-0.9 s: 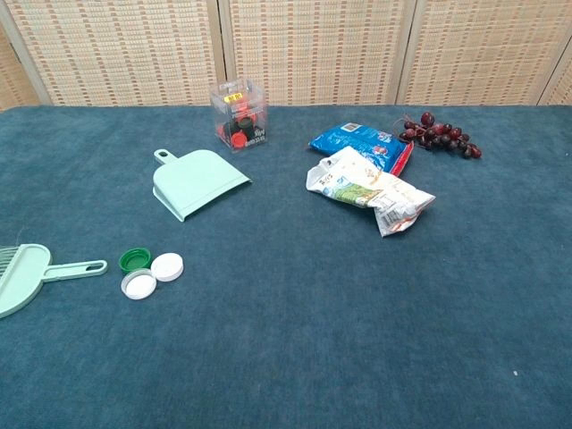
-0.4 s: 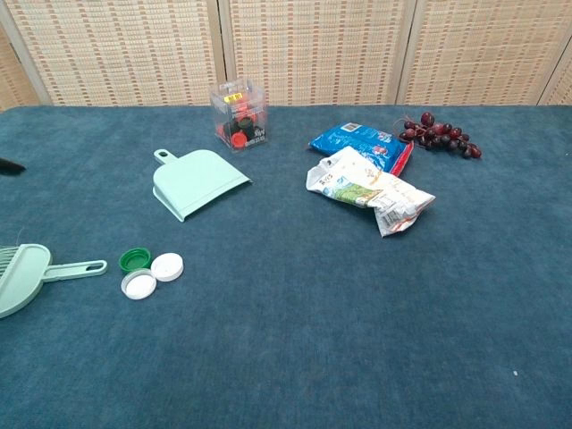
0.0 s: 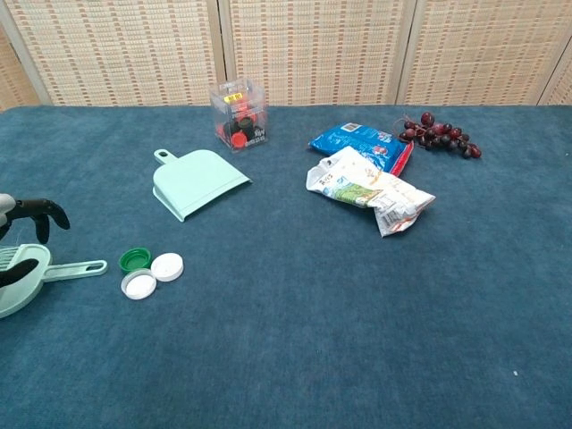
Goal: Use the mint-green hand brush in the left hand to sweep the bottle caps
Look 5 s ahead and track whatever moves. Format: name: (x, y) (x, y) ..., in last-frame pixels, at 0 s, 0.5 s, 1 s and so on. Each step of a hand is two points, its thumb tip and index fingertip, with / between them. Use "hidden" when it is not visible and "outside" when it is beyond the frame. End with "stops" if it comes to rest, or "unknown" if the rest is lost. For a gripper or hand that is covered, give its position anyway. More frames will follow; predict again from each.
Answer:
mint-green hand brush: (16, 279) (16, 279) (16, 279) (13, 277) (25, 258) (60, 215) (80, 227) (100, 244) (139, 262) (201, 248) (178, 216)
green bottle cap: (135, 261) (135, 261) (135, 261) (135, 261) (135, 261) (135, 261) (135, 261) (135, 261) (164, 257) (177, 252) (180, 250)
white bottle cap: (167, 267) (167, 267) (167, 267) (167, 267) (167, 267) (167, 267) (167, 267) (167, 267) (185, 269) (234, 262) (256, 258)
white bottle cap: (139, 284) (139, 284) (139, 284) (139, 284) (139, 284) (139, 284) (139, 284) (139, 284) (150, 288) (211, 302) (240, 308)
five-fingered robot hand: (37, 262)/(68, 227) (46, 276)/(73, 244) (64, 281)/(87, 253) (61, 277)/(78, 254) (64, 243)/(75, 221) (60, 170)/(62, 147) (73, 183)/(74, 163) (101, 205)/(102, 188) (166, 226)/(170, 212) (199, 210)/(193, 202) (161, 173)/(151, 170)

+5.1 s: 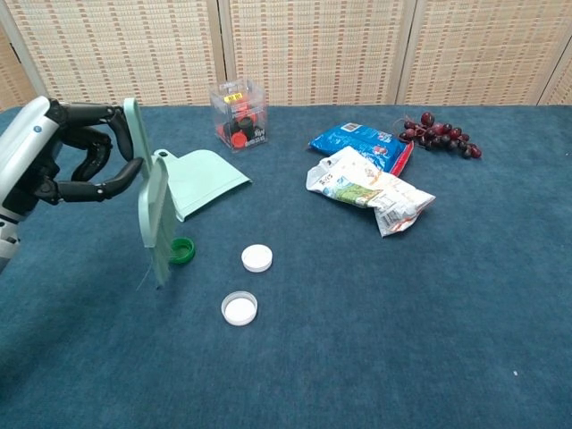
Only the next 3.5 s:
mint-green hand brush: (156, 206) (159, 221) (169, 222) (214, 233) (226, 219) (115, 191) (74, 226) (96, 259)
green bottle cap: (180, 250) (180, 250) (182, 251) (212, 263) (218, 264) stops
five-fingered robot hand: (140, 161)/(130, 159) (149, 183)/(140, 179) (156, 183)/(146, 179) (204, 190)/(194, 186) (214, 177)/(202, 173) (101, 156)/(91, 150) (77, 195)/(69, 190) (102, 228)/(111, 207)

